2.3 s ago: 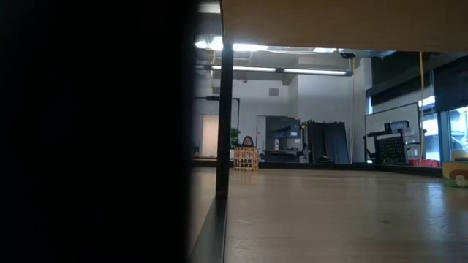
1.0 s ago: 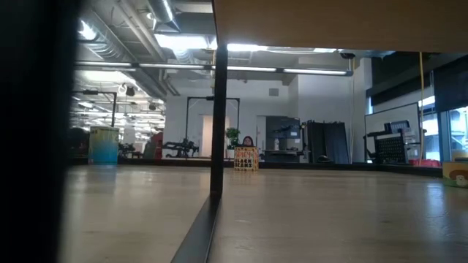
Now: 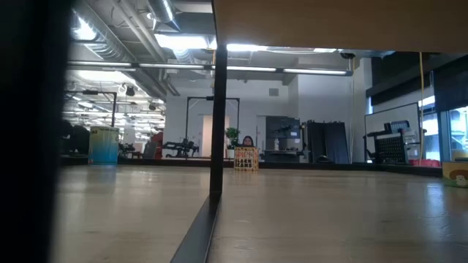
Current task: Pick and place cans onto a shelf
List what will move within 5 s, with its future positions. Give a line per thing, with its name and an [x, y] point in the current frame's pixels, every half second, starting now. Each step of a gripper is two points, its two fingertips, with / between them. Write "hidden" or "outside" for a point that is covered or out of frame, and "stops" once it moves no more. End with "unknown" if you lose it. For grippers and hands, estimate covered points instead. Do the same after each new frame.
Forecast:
short yellow can: [464, 175] [464, 175] [464, 175] [464, 175] [464, 175] [464, 175] [464, 175] [464, 175] [464, 175] [461, 175] [454, 175]
black gripper: outside outside outside outside outside [423, 91]/[429, 91] [442, 122]/[467, 117] [448, 140]/[467, 138] [450, 156]/[467, 156] [449, 167]/[467, 170] [447, 172]/[467, 176]

